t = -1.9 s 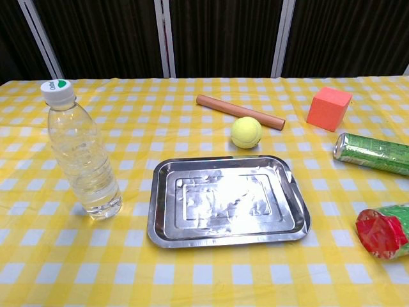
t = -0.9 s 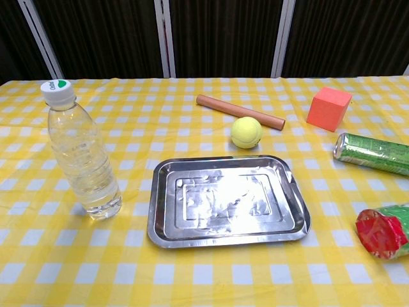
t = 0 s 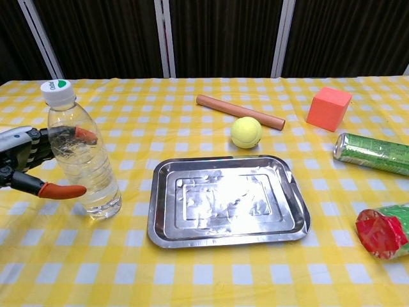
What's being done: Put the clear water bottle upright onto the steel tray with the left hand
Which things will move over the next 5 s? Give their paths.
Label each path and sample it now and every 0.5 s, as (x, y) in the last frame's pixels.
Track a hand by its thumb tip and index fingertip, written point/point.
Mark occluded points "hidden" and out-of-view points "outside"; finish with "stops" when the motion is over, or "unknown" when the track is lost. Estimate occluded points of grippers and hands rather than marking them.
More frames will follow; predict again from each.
clear water bottle: (82, 153) (82, 153) (75, 150) (84, 120) (136, 103) (168, 83) (164, 46) (147, 35) (101, 66) (128, 53) (168, 13)
left robot hand: (86, 190)/(97, 140) (105, 184)/(115, 151) (100, 180)/(106, 154) (112, 155)/(121, 130) (160, 138)/(164, 114) (191, 112)/(192, 90) (194, 70)/(194, 50) outside (123, 89)/(132, 71) (139, 84)/(146, 67) outside

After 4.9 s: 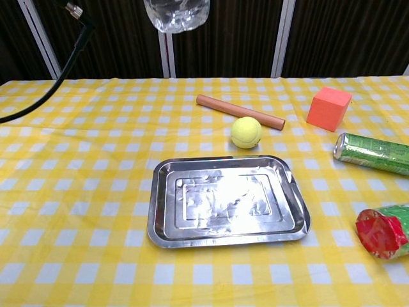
clear water bottle: (176, 8) (134, 35) (132, 60) (225, 69) (79, 64) (59, 82) (157, 100) (203, 135) (230, 145) (233, 134) (226, 142)
left robot hand: outside outside (158, 72)/(166, 52) (253, 91)/(252, 66) (91, 59)/(98, 39) (64, 78)/(72, 59) (177, 128)/(182, 107) (220, 160)/(220, 138) (241, 175)/(242, 150) (252, 166)/(251, 145) (235, 178)/(238, 146)

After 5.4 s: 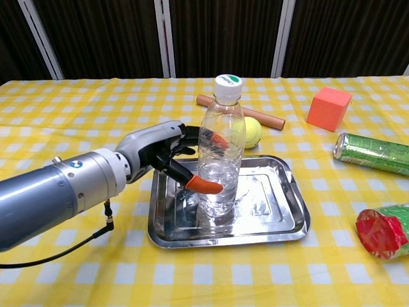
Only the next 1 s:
left robot hand: (222, 188)/(228, 147) (76, 143)/(85, 99) outside

